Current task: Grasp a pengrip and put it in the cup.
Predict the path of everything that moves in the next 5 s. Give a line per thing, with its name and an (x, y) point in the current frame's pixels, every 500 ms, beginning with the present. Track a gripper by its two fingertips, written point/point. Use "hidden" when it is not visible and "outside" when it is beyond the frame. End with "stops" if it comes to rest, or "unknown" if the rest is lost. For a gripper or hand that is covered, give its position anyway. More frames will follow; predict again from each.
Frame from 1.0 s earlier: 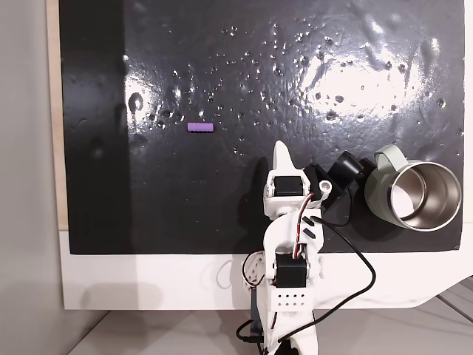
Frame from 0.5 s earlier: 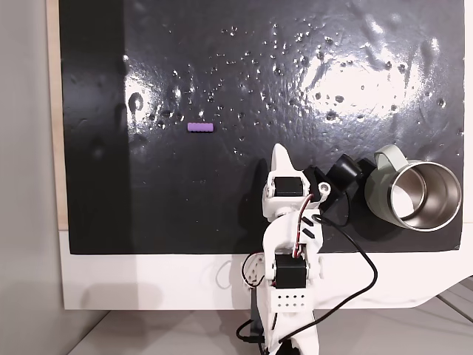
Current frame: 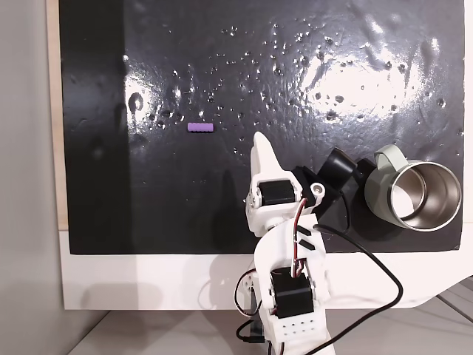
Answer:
gripper: (270, 137)/(256, 137) (237, 129)/(210, 123) (219, 134)/(194, 129) (203, 130)/(177, 125) (204, 128)/(178, 123) (210, 135)/(185, 131) (208, 132)/(190, 129) (213, 130)/(212, 130) (210, 116)/(209, 116) (231, 100)/(230, 100) (347, 133)/(345, 133)

